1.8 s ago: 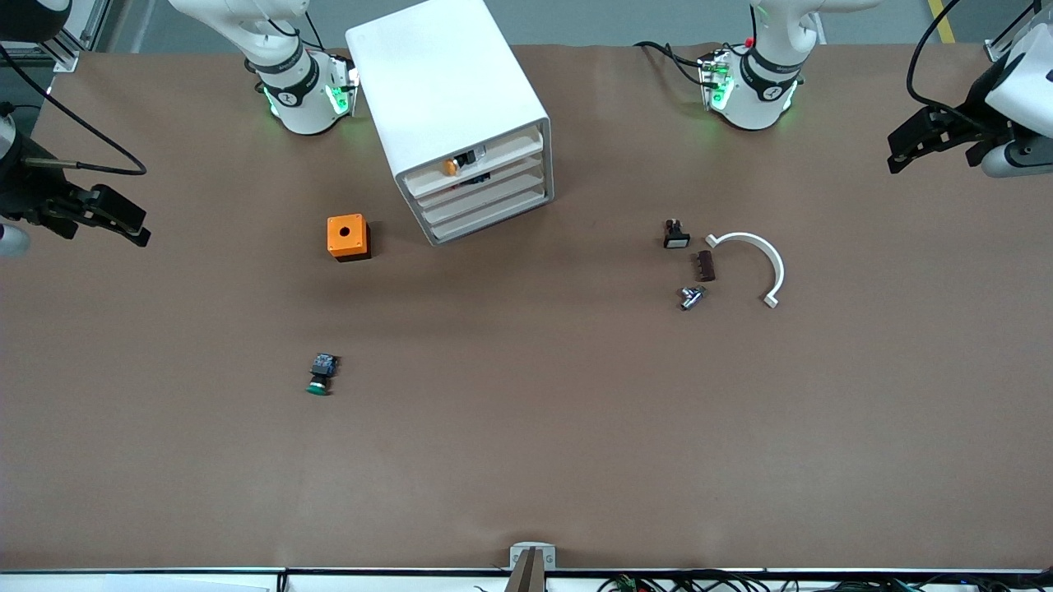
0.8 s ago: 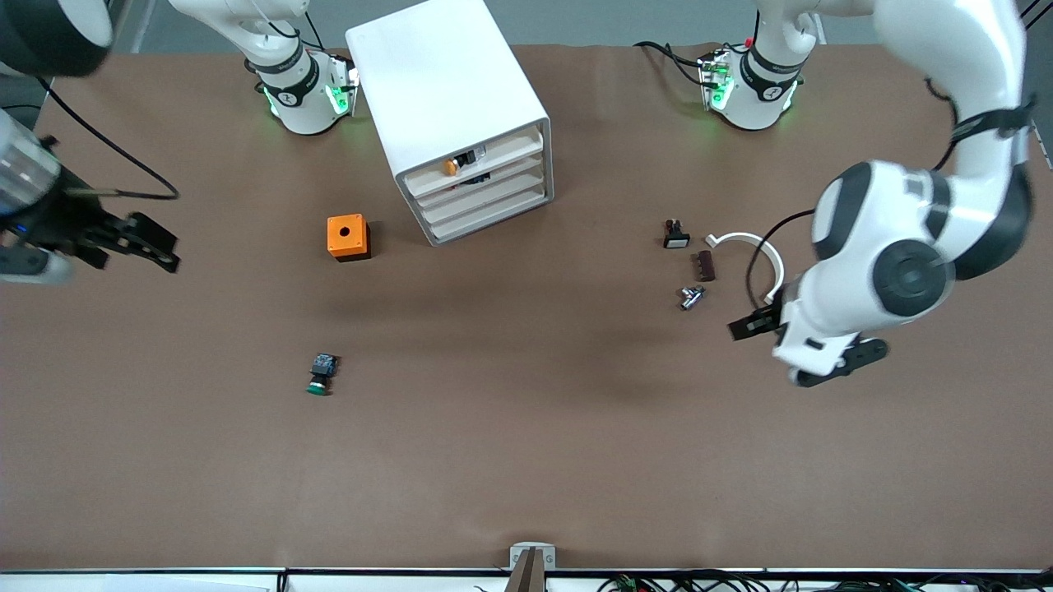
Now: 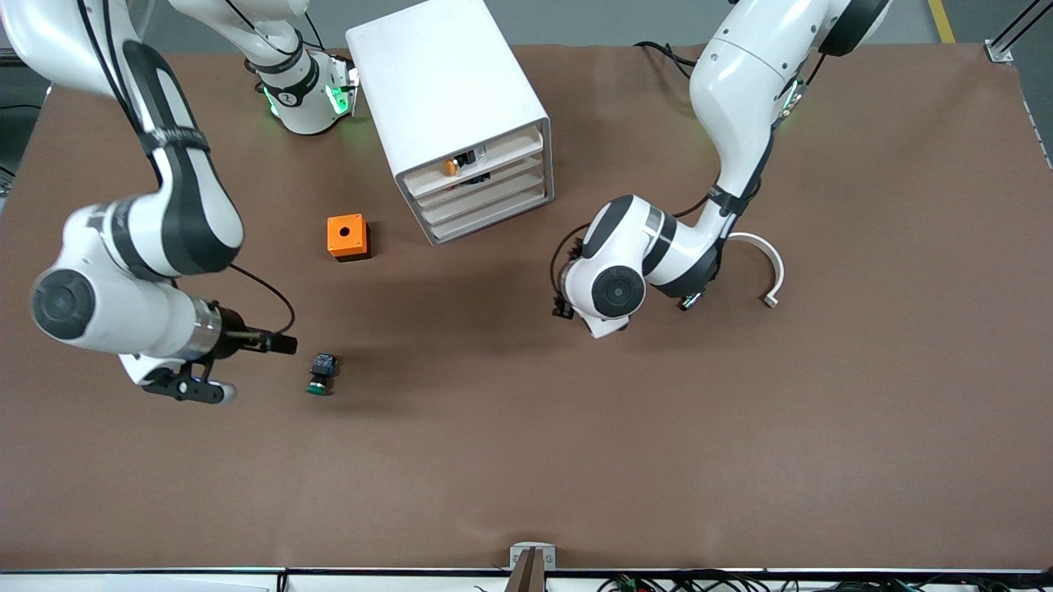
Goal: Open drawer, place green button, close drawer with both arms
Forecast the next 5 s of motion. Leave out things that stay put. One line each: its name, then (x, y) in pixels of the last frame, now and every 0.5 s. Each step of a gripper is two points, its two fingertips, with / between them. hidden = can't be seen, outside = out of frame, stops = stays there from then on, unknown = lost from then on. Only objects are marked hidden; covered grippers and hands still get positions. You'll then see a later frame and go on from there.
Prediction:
green push button: (323, 373) (323, 373) (323, 373) (320, 374) (316, 373) (317, 364) (322, 349) (327, 335) (382, 305) (453, 269) (490, 251)
white drawer: (467, 164) (467, 164) (467, 164) (467, 164) (467, 164) (468, 166) (469, 168) (470, 171) (483, 197) (493, 217) (500, 232)
robot's left gripper: (558, 299)/(572, 257) (538, 282)/(530, 240) (527, 272)/(512, 239) (514, 253)/(498, 225) (514, 217)/(506, 192) (504, 198)/(502, 181) (501, 197)/(501, 192) (505, 204)/(504, 199) (527, 243)/(526, 238) (530, 263)/(529, 257) (565, 309)/(558, 281)
robot's right gripper: (244, 339)/(291, 346) (280, 365)/(321, 376) (299, 362)/(337, 374) (306, 360)/(336, 369) (314, 354)/(331, 359) (298, 357)/(317, 359) (305, 343)/(323, 349) (332, 309)/(348, 322) (389, 279)/(402, 297) (470, 246)/(480, 264) (502, 231)/(511, 248)

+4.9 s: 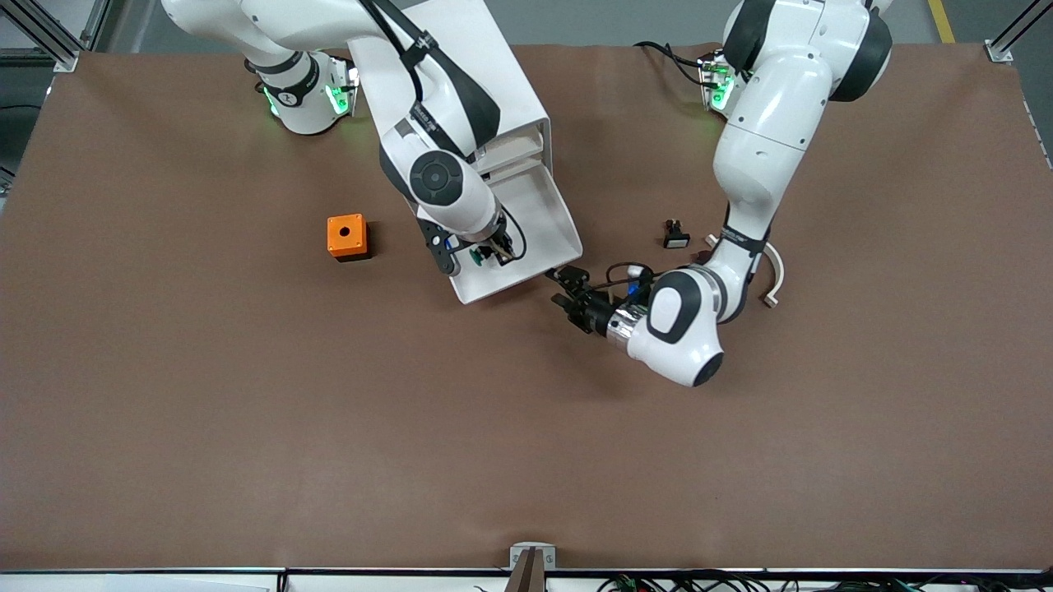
green push button: (487, 248) (498, 258) (501, 261) (503, 265) (505, 268) (505, 268) (505, 268) (496, 249) (482, 220) hidden hidden
white drawer: (500, 232) (500, 232) (500, 232) (500, 232) (500, 232) (500, 232) (500, 232) (491, 214) (477, 186) (471, 172) (467, 164)
robot's left gripper: (551, 295)/(546, 273) (594, 322)/(586, 284) (659, 350)/(655, 303) (701, 352)/(709, 299) (685, 342)/(712, 299) (630, 339)/(668, 310) (544, 316)/(585, 300) (513, 287)/(553, 275) (485, 247)/(523, 233) (475, 227)/(512, 213) (471, 220)/(508, 207)
robot's right gripper: (498, 232)/(507, 249) (508, 240)/(516, 257) (512, 252)/(520, 268) (505, 251)/(522, 289) (396, 288)/(424, 327) (241, 314)/(286, 337) (101, 267)/(161, 274) (74, 250)/(138, 254) (75, 245)/(139, 249) (63, 240)/(130, 244) (63, 239)/(130, 243)

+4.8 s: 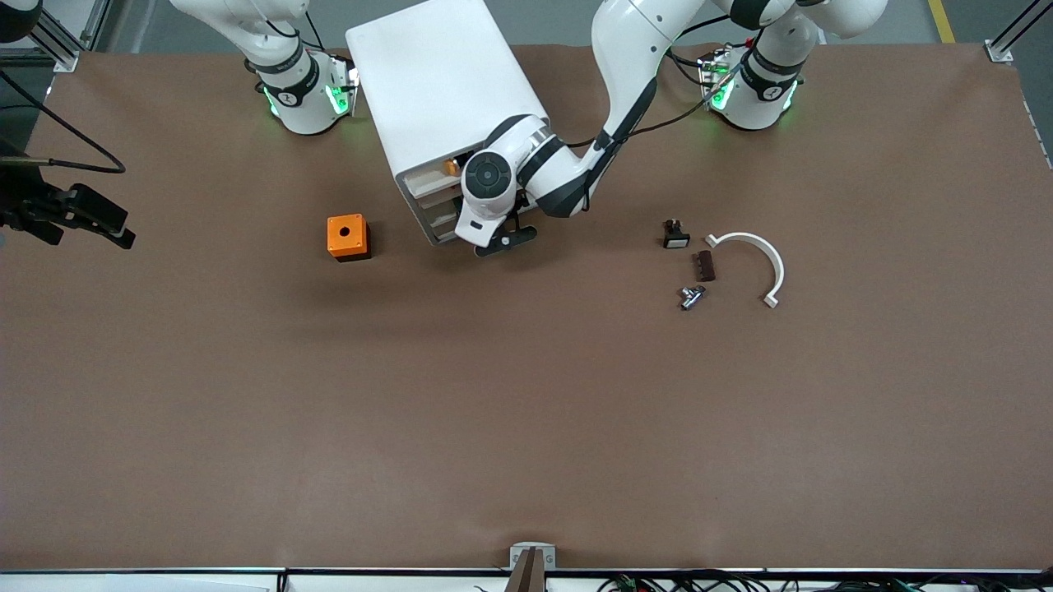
robot's left gripper: (472, 222)/(509, 208) (477, 240)/(514, 225) (556, 335)/(596, 311) (669, 342)/(708, 307) (743, 301)/(787, 264) (842, 247)/(899, 219) (917, 194)/(986, 178) (931, 163)/(1004, 150) (930, 158)/(1006, 151) (925, 160)/(1000, 154) (901, 166)/(976, 162)

